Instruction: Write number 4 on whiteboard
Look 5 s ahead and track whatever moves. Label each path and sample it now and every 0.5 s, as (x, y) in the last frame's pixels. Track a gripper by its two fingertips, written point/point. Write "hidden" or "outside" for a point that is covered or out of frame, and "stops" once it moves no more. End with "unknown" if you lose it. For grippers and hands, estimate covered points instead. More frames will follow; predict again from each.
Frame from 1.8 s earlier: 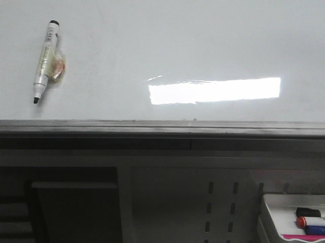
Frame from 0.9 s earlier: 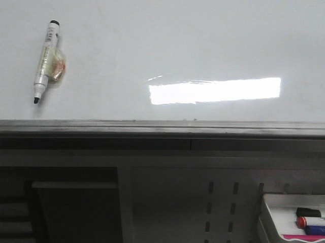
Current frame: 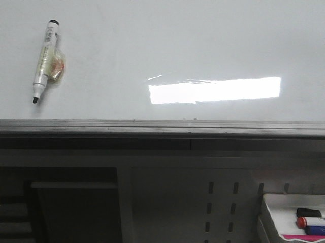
black marker with taped magnet: (48, 62) (48, 62) (48, 62) (48, 62) (48, 62) (60, 62) (97, 62) (131, 62) (131, 63) (127, 36) (123, 28)
left gripper: outside outside outside outside (58, 73)/(32, 51) (65, 83)/(50, 73) (91, 89)/(81, 71) (119, 92)/(110, 63) (113, 92)/(109, 61) (62, 48)/(46, 24) (22, 12)/(2, 0)
right gripper: outside outside outside outside outside outside outside (130, 43)/(175, 42) (128, 52)/(152, 51) (124, 28)/(141, 28) (118, 20)/(134, 20)

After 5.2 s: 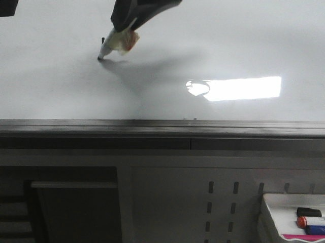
black marker with taped magnet: (122, 34) (165, 43) (140, 34) (133, 57) (101, 51) (69, 45) (56, 52) (55, 68) stops
left gripper: (16, 8)/(0, 0) (16, 8)/(0, 0) (16, 8)/(0, 0) (42, 18)/(13, 0) (50, 43)/(24, 28) (58, 68)/(35, 57) (65, 79)/(50, 59) (72, 83)/(68, 45) outside outside outside
right gripper: (116, 27)/(132, 27) (160, 33)/(177, 33) (136, 26)/(151, 26) (126, 47)/(145, 47) (92, 39)/(136, 36) (58, 31)/(127, 26) (51, 19)/(128, 15) (61, 3)/(136, 5) outside outside outside

